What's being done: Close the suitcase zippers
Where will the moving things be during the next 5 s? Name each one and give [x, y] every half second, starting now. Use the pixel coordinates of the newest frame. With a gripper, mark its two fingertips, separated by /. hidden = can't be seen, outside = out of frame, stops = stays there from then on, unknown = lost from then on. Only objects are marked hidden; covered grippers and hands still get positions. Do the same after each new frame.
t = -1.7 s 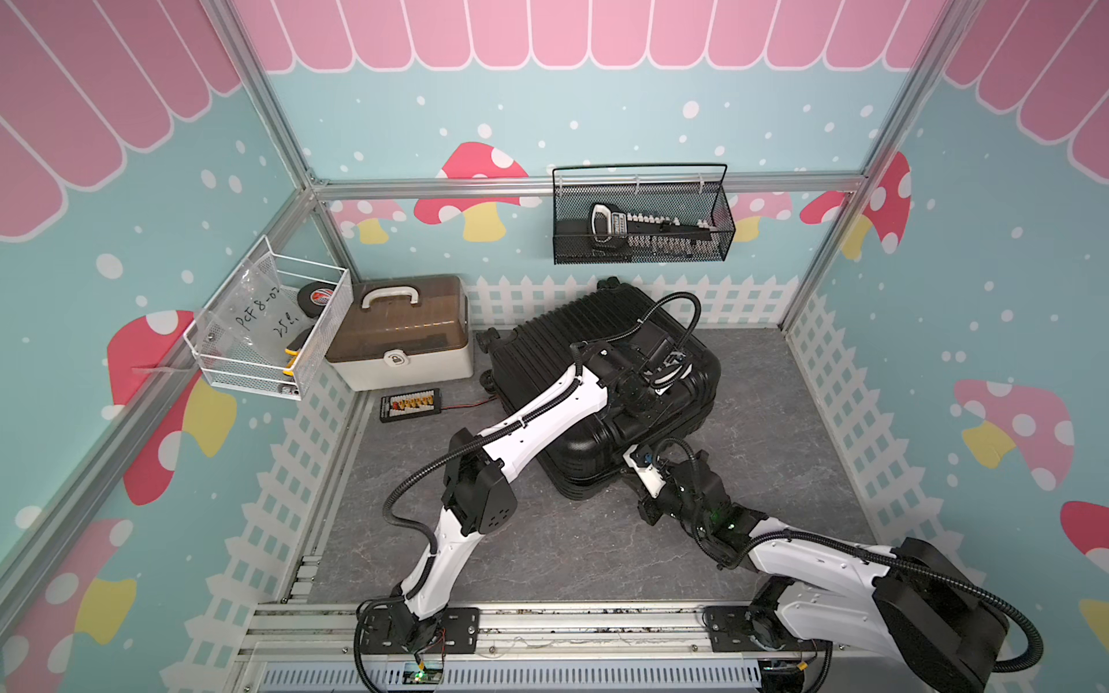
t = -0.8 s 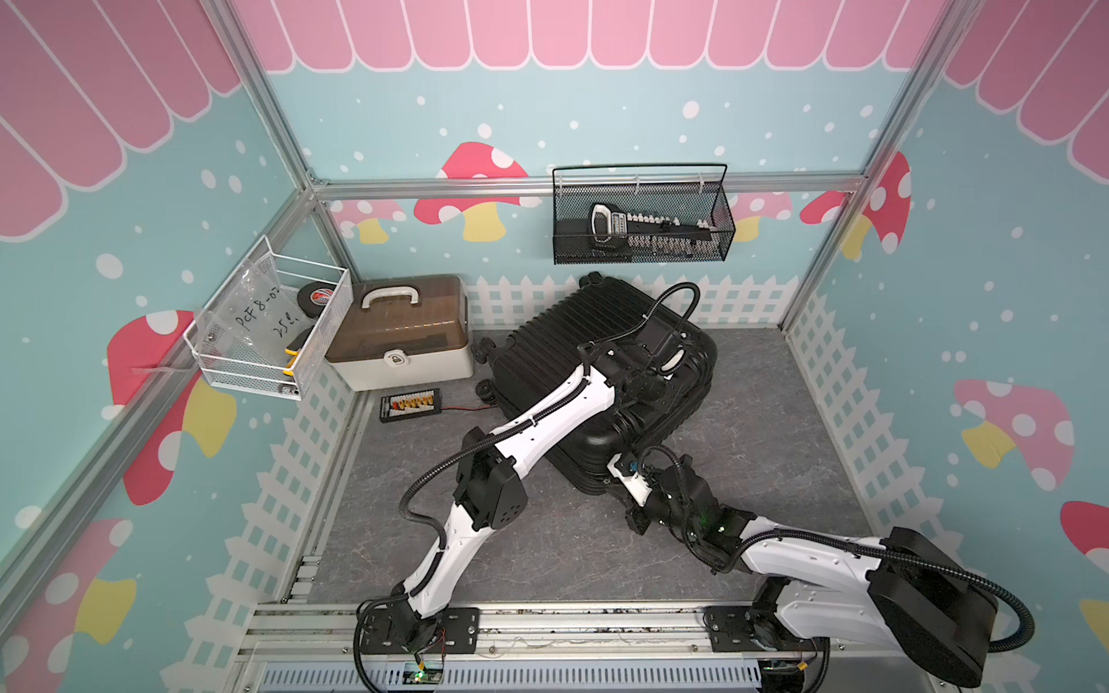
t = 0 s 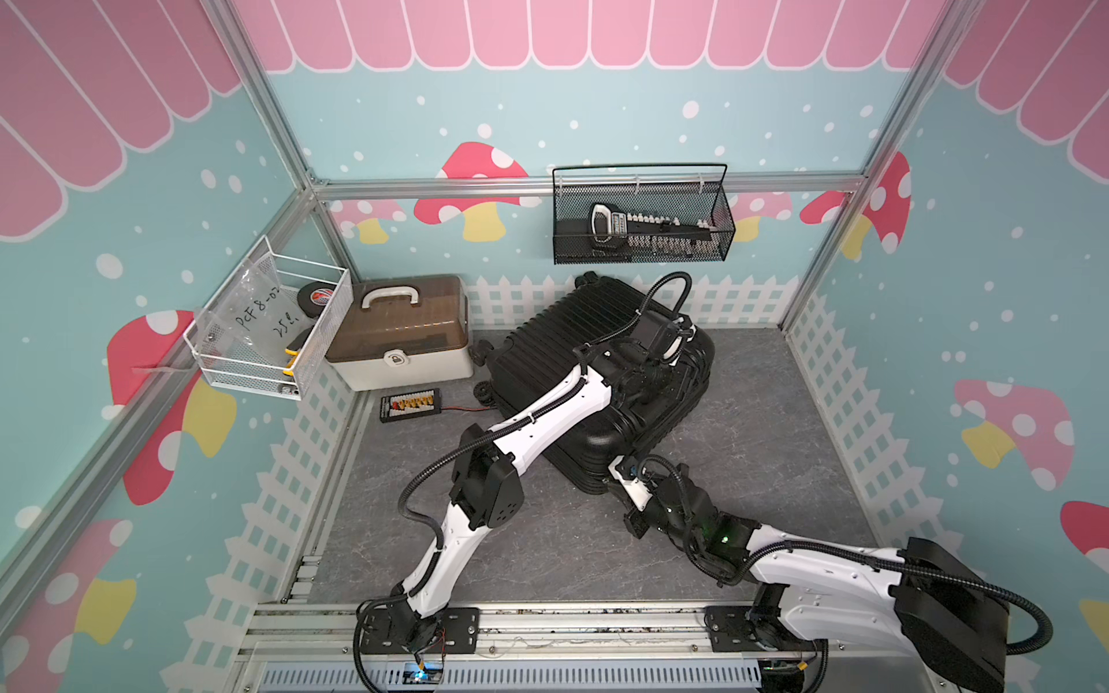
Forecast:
robot's left gripper: [671, 373]/[697, 383] [617, 324]/[649, 336] [478, 317]/[505, 315] [482, 345]/[498, 345] [484, 368]/[498, 368] [493, 401]/[507, 402] [497, 389]/[518, 399] [595, 406]/[608, 456] [618, 399]/[624, 447] [630, 395]/[637, 442] [631, 394]/[641, 440]
robot's right gripper: [610, 487]/[611, 486] [629, 488]/[630, 487] [631, 488]/[632, 487] [631, 488]/[632, 487] [651, 481]/[652, 481] [679, 466]/[679, 466] [679, 462]/[680, 462] [675, 464]/[676, 464] [674, 469]/[675, 468] [667, 475]/[668, 474] [656, 476]/[656, 476]

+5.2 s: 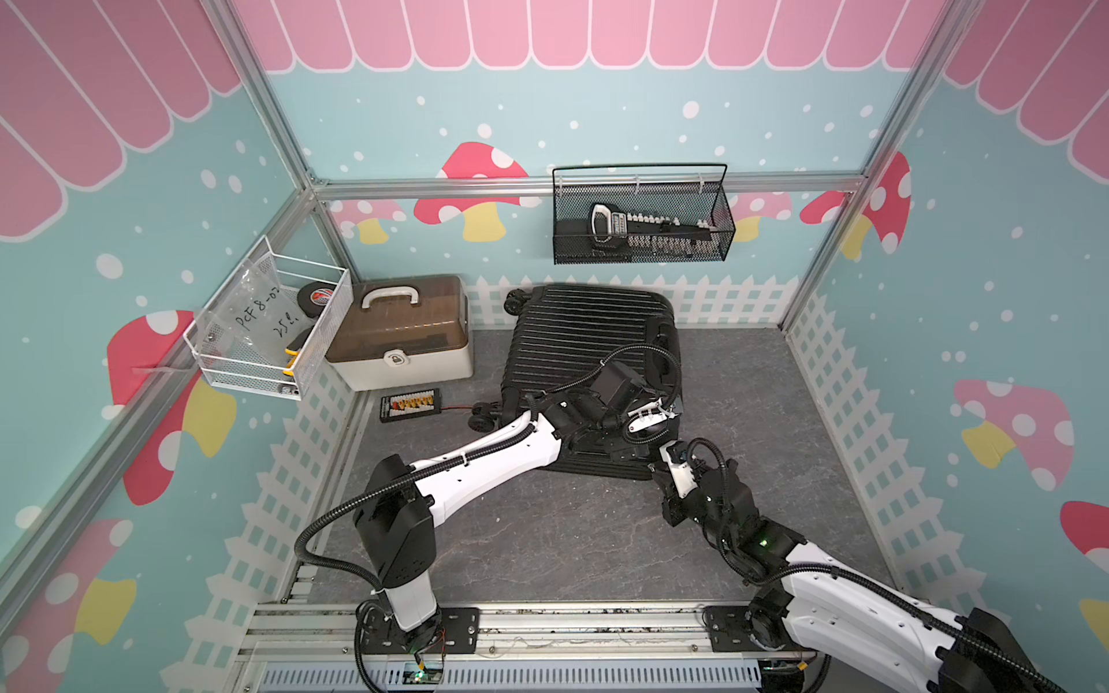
black hard-shell suitcase: [587, 379] [587, 379] [587, 379] [591, 380] [606, 385] [623, 388] [631, 386] [631, 386] [632, 386] [634, 385] [640, 381]
robot's left gripper: [631, 394]/[643, 439] [558, 331]/[596, 355] [461, 375]/[481, 374] [494, 395]/[501, 396] [509, 408]/[515, 408] [558, 437]/[564, 438] [556, 432]/[580, 440] [552, 439]/[572, 474] [567, 450]/[575, 476] [579, 456]/[589, 473] [608, 456]/[620, 471]
robot's right gripper: [654, 475]/[654, 475] [654, 475]/[655, 475] [653, 476]/[654, 475] [653, 476]/[654, 476] [647, 477]/[648, 477] [642, 478]/[642, 478] [643, 479]/[644, 478] [644, 479]/[645, 479] [644, 479]/[645, 479] [639, 482]/[640, 482] [627, 487]/[627, 486]

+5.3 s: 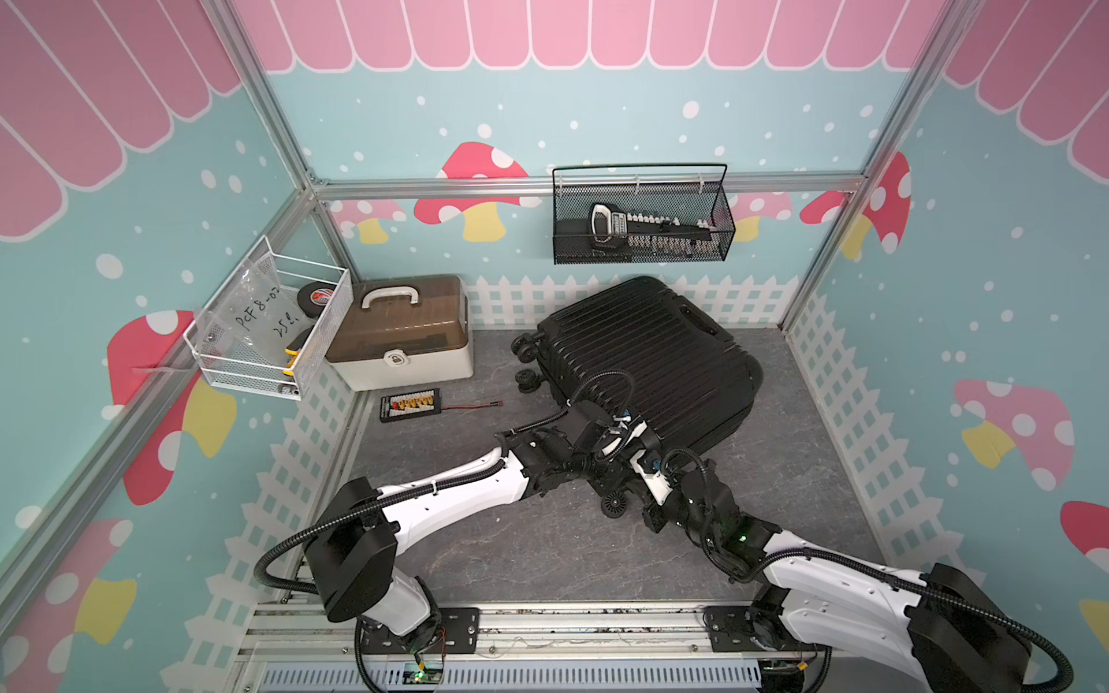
black hard-shell suitcase: [645, 379] [646, 379] [646, 379] [646, 379] [646, 379] [643, 381] [622, 383] [606, 387] stops
robot's left gripper: [623, 460]/[636, 474] [630, 452]/[651, 480] [556, 359]/[584, 378] [521, 340]/[546, 357] [526, 344]/[546, 360] [524, 354]/[541, 368] [503, 398]/[526, 406] [510, 439]/[535, 442] [524, 454]/[547, 458] [520, 455]/[544, 461] [514, 462]/[538, 468]
robot's right gripper: [627, 482]/[627, 482] [640, 483]/[641, 482] [642, 483]/[642, 483] [642, 483]/[642, 483] [642, 483]/[643, 482] [643, 483]/[643, 482] [663, 478]/[664, 478] [679, 474]/[680, 474] [671, 476]/[672, 476] [670, 475]/[671, 475] [663, 468]/[664, 467]

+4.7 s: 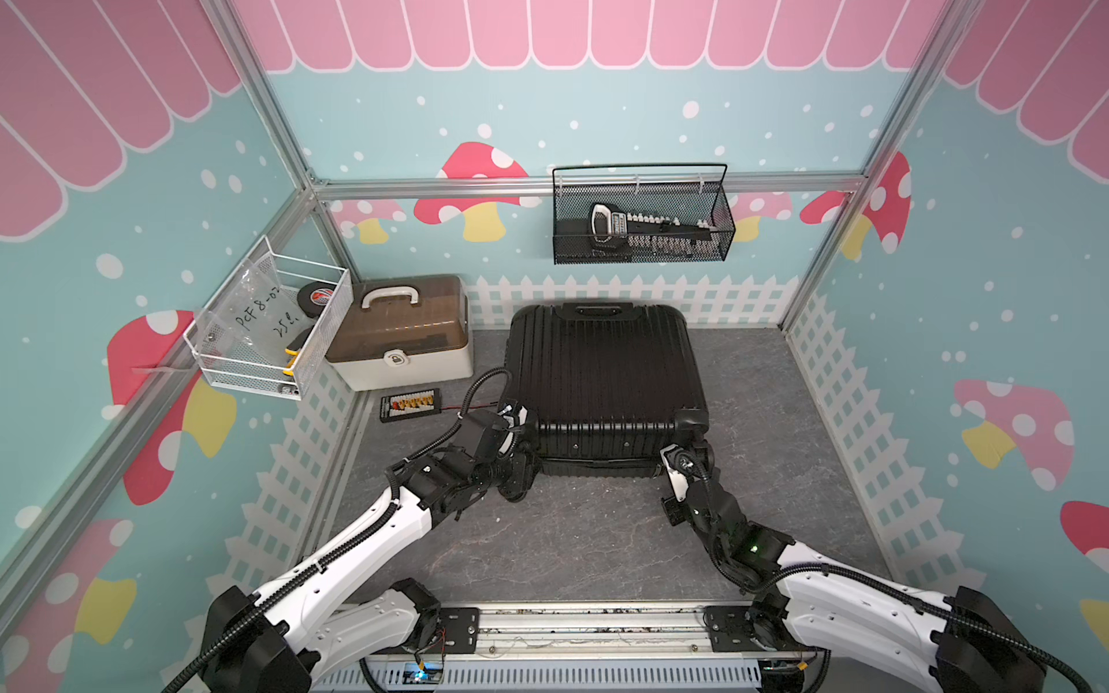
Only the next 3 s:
robot's left gripper: [517, 457]/[541, 463] [513, 461]/[537, 468] [492, 425]/[530, 438] [386, 426]/[430, 410] [411, 435]/[452, 427] [427, 416]/[468, 414] [424, 415]/[466, 410]
robot's right gripper: [667, 472]/[667, 471] [662, 468]/[666, 466] [692, 467]/[723, 467] [739, 451]/[777, 464] [750, 435]/[791, 445] [728, 426]/[769, 430] [721, 422]/[765, 425]

